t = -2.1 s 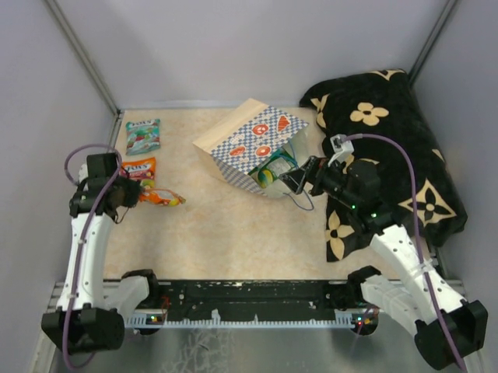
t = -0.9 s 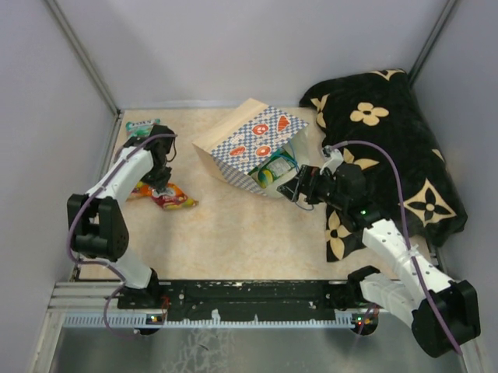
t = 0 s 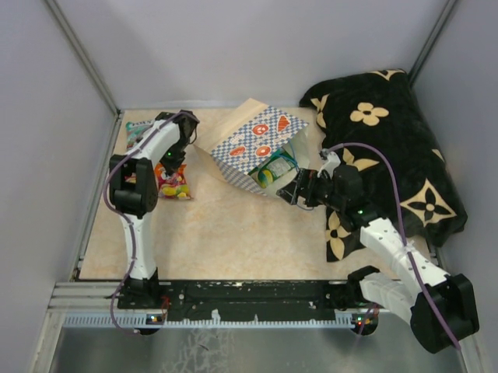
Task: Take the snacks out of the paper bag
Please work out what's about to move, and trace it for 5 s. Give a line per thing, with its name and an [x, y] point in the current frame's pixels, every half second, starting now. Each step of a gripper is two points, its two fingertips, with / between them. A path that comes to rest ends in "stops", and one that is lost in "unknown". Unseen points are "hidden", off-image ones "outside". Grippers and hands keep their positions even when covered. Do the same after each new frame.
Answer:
robot's left gripper: [170, 175]/[170, 175] [170, 179]/[170, 179] [171, 179]/[171, 179] [168, 183]/[176, 175] [164, 170]/[182, 158] [160, 186]/[183, 177] [168, 184]/[189, 176] [170, 181]/[191, 172] [173, 181]/[194, 172] [179, 158]/[203, 151] [192, 157]/[213, 149]
robot's right gripper: [278, 191]/[297, 191] [277, 194]/[296, 194] [277, 197]/[296, 196] [277, 198]/[295, 198] [276, 198]/[294, 197] [275, 200]/[292, 200] [275, 202]/[292, 201] [274, 202]/[292, 201] [275, 201]/[293, 201] [277, 200]/[295, 202] [281, 195]/[300, 198]

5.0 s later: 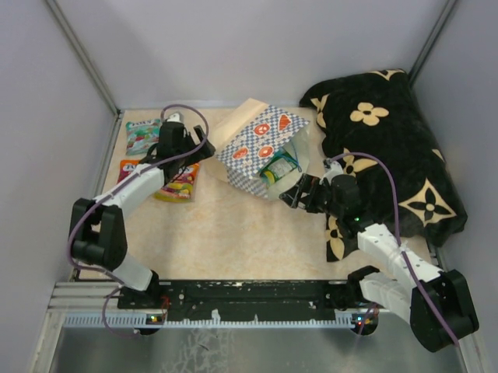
robot's left gripper: [193, 157]/[213, 149] [201, 144]/[220, 137] [224, 120]/[242, 117] [208, 122]/[231, 132] [243, 149]/[257, 174] [264, 124]/[281, 148] [259, 112]/[282, 131] [244, 116]/[268, 133] [225, 126]/[251, 142] [213, 133]/[240, 147] [206, 151]/[233, 160]
robot's right gripper: [281, 195]/[300, 198] [281, 194]/[300, 198] [283, 199]/[302, 203] [284, 196]/[303, 202] [282, 195]/[300, 203] [268, 189]/[284, 200] [263, 170]/[271, 183] [266, 157]/[271, 169] [269, 153]/[274, 163] [272, 155]/[273, 157] [280, 160]/[280, 160]

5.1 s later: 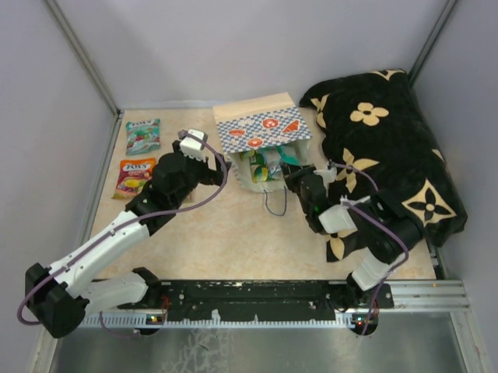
teal snack packet: [278, 159] [268, 182] [242, 194] [228, 179] [230, 165] [230, 161] [227, 163] [223, 162] [220, 162] [215, 158] [191, 114]
robot's left gripper: [203, 154]/[229, 162] [214, 173]/[237, 180] [206, 166]/[222, 171] [205, 151]/[207, 177] [191, 150]/[194, 180] [195, 135]/[204, 167] [209, 153]/[209, 153] [207, 154]/[207, 154] [199, 150]/[199, 150] [195, 151]/[195, 151] [170, 115]/[170, 115]
robot's right gripper: [283, 163]/[283, 163] [282, 182]/[282, 182] [265, 204]/[265, 204] [245, 169]/[245, 170] [263, 153]/[263, 153] [255, 158]/[255, 159] [253, 158]/[252, 158] [269, 156]/[250, 172] [273, 161]/[282, 174] [275, 177]/[290, 189] [278, 183]/[295, 192]

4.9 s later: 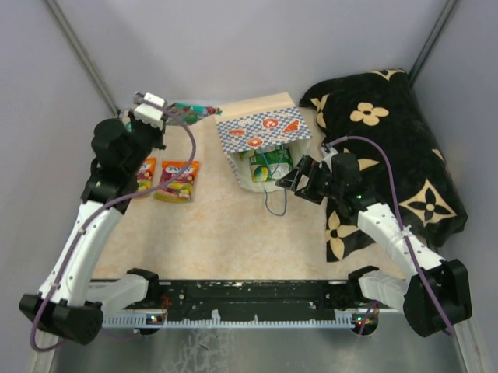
teal snack packet: [191, 113] [198, 124] [182, 127] [186, 142] [180, 141] [181, 138] [182, 137] [181, 137] [180, 133] stops
robot's left gripper: [167, 116]/[167, 116] [187, 110]/[187, 110] [175, 114]/[175, 114] [180, 129]/[180, 129] [175, 127]/[175, 127] [165, 98]/[175, 120] [177, 102]/[177, 102] [187, 142]/[187, 142] [186, 134]/[186, 134] [174, 135]/[179, 134] [176, 142]/[181, 141]
robot's right gripper: [278, 182]/[295, 192] [279, 191]/[297, 199] [280, 202]/[298, 209] [279, 203]/[296, 210] [279, 204]/[296, 212] [278, 206]/[296, 214] [277, 207]/[294, 216] [278, 211]/[295, 219] stops

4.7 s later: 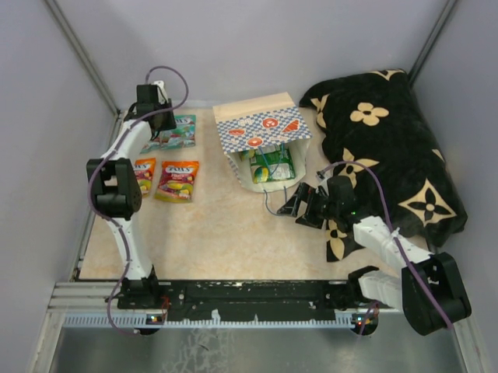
blue checkered paper bag: [264, 142] [264, 142] [264, 142] [264, 142] [264, 142] [264, 142] [264, 142] [264, 142] [270, 139] [278, 134] [281, 131]
green snack packet: [272, 166] [272, 166] [272, 166] [272, 166] [272, 166] [272, 166] [272, 166] [272, 166] [275, 164] [280, 160] [283, 157]
green snack packet: [261, 148] [261, 148] [261, 148] [261, 148] [261, 148] [261, 148] [261, 148] [261, 148] hidden hidden [277, 139]
robot's left gripper: [168, 126]/[175, 125] [176, 142]/[181, 140] [164, 129]/[186, 125] [167, 150]/[188, 148] [166, 153]/[187, 152] [188, 155]/[207, 154] [203, 122]/[223, 119] [209, 125]/[225, 121] [229, 104]/[243, 102] [240, 101]/[256, 100] [190, 114]/[211, 118]
robot's right gripper: [278, 211]/[296, 220] [279, 212]/[296, 221] [282, 207]/[299, 215] [272, 181]/[282, 194] [272, 170]/[276, 183] [277, 162]/[291, 176] [294, 169]/[318, 173] [294, 158]/[312, 160] [311, 156]/[311, 156] [323, 147]/[324, 148] [293, 180]/[310, 190]

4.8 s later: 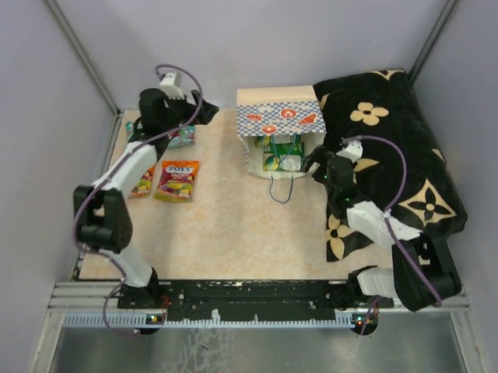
green snack packet: [283, 157] [283, 157] [283, 157] [284, 157] [285, 158] [284, 181] [268, 190] [239, 208] [228, 216] stops
robot's left gripper: [200, 108]/[220, 109] [192, 148]/[212, 152] [189, 146]/[210, 150] [190, 148]/[211, 151] [189, 150]/[211, 154] [186, 152]/[207, 155] [178, 145]/[201, 148] [172, 125]/[197, 125] [166, 109]/[190, 105] [168, 114]/[190, 109] [173, 115]/[194, 111]
robot's right gripper: [305, 158]/[327, 167] [281, 174]/[288, 186] [282, 159]/[286, 172] [283, 159]/[286, 171] [287, 164]/[287, 164] [291, 182]/[291, 182] [273, 186]/[273, 186] [226, 218]/[227, 218] [199, 234]/[216, 216] [223, 179]/[247, 175] [261, 163]/[284, 171]

